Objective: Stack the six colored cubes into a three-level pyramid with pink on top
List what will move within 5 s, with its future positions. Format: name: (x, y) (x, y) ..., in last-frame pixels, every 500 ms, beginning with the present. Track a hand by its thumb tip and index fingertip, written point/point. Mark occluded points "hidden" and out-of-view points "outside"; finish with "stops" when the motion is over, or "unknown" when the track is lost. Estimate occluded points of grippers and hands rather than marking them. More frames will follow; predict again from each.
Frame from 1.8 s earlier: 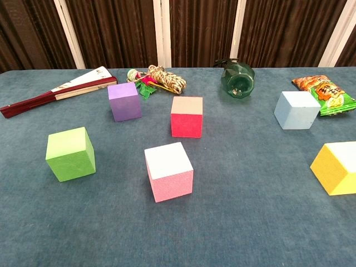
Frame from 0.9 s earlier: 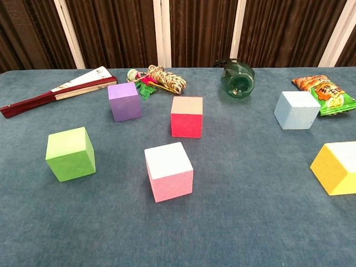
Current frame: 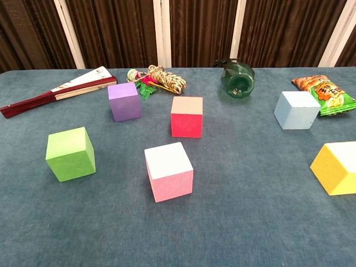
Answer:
purple cube: (125, 102) (125, 102) (125, 102) (125, 102) (125, 102) (125, 102) (125, 102) (122, 96) (120, 88) (126, 94) (139, 100)
left robot hand: outside outside (22, 90)/(34, 43) (66, 96)/(74, 56) (100, 104)/(104, 72) (120, 106)/(122, 81) (125, 105)/(126, 84) (121, 96)/(126, 77) (117, 87)/(128, 69) (124, 95)/(136, 75) (137, 101)/(146, 81)

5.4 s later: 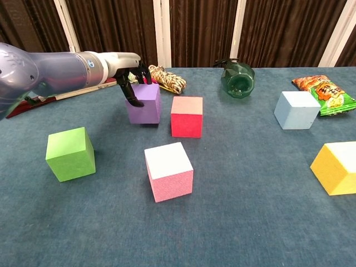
purple cube: (144, 103) (146, 105) (147, 106) (151, 108) (154, 111) (155, 114) stops
left robot hand: (142, 106)/(150, 85) (144, 106)/(152, 85) (146, 108)/(154, 87) (150, 110)/(157, 89) (152, 112)/(160, 91) (151, 115)/(161, 94) (153, 116)/(162, 95) (153, 118)/(165, 90) (143, 106)/(157, 66) (88, 90)/(105, 44) (11, 104)/(36, 51)

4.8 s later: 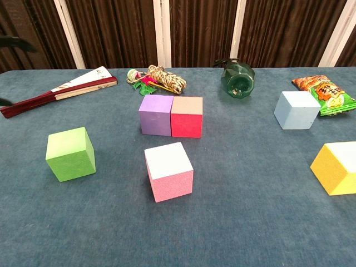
right robot hand: outside outside outside (349, 95)/(321, 47) (295, 110)/(275, 72) (297, 102)/(284, 71) (296, 111)/(284, 86) (295, 112)/(284, 91) (300, 113)/(290, 92) (299, 112)/(291, 91) (300, 108)/(292, 86)

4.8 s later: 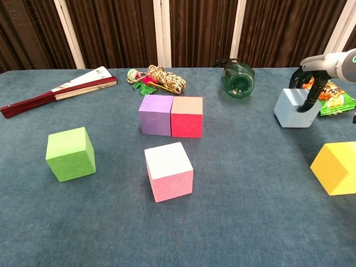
light blue cube: (297, 108) (302, 100) (296, 106) (279, 110) (267, 117) (257, 119) (245, 118) (233, 117) (229, 116) stops
right robot hand: (299, 110)/(291, 90) (302, 104)/(294, 81) (293, 108)/(288, 84) (275, 112)/(273, 89) (263, 119)/(262, 97) (252, 122)/(253, 99) (240, 120)/(241, 98) (228, 119)/(230, 96) (224, 119)/(226, 96) stops

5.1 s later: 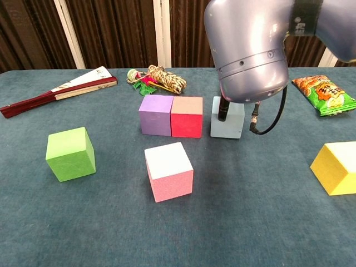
light blue cube: (227, 117) (224, 118) (220, 118) stops
right robot hand: (221, 120)/(224, 97) (217, 121)/(220, 98) (215, 120)/(217, 97) (212, 122)/(215, 99) (212, 121)/(215, 98) (212, 122)/(215, 100) (212, 123)/(215, 100) (212, 123)/(215, 99) (212, 123)/(215, 98) (211, 125)/(214, 91) (214, 123)/(218, 84)

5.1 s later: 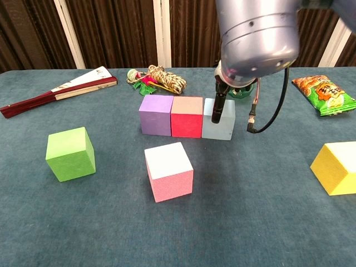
right robot hand: (215, 122)/(219, 82) (239, 109)/(235, 76) (309, 104)/(291, 64) (355, 134)/(327, 87) (355, 160)/(328, 112) (355, 175)/(335, 128) (355, 180)/(339, 139) (355, 181)/(334, 144) (354, 181)/(325, 146) (353, 179)/(328, 144) (354, 179)/(328, 144)

